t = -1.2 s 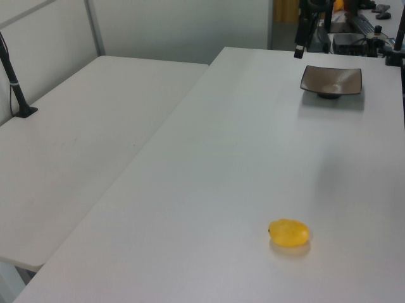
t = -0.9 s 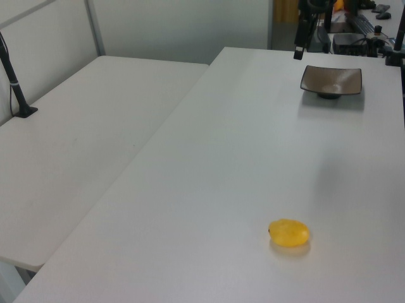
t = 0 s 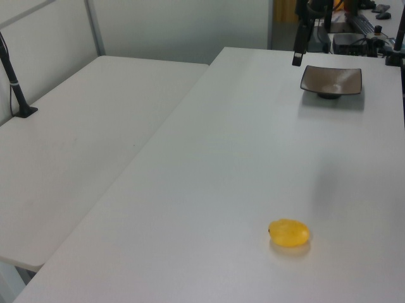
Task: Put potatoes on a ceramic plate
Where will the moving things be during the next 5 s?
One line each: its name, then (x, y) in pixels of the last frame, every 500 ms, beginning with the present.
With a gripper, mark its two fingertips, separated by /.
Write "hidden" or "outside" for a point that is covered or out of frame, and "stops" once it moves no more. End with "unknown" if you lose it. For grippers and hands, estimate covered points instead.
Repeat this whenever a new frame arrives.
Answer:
yellow potato: (289, 233) (289, 233) (289, 233) (289, 233) (289, 233) (289, 233) (289, 233) (288, 231) (287, 217) (293, 143) (309, 82)
gripper: (301, 56)/(296, 67) (299, 76)/(299, 89) (296, 101)/(304, 117) (293, 141)/(296, 161) (290, 188)/(291, 213) (285, 209)/(286, 236) (288, 221)/(290, 249) (289, 228)/(290, 248) (286, 217)/(286, 236) (294, 142)/(290, 157) (311, 80)/(308, 90)

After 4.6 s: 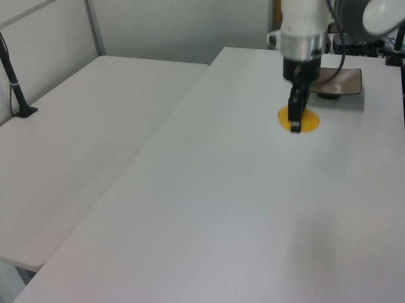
yellow potato: (299, 119) (313, 70) (319, 50) (320, 39) (323, 54) (324, 69) (326, 82) stops
gripper: (299, 122)/(295, 135) (313, 73)/(310, 83) (319, 54)/(316, 62) (321, 41)/(317, 48) (324, 56)/(322, 64) (325, 74)/(324, 83) (326, 82)/(325, 91) (329, 79)/(329, 90) (327, 68)/(326, 80) (326, 37)/(321, 48) (343, 17)/(338, 25)

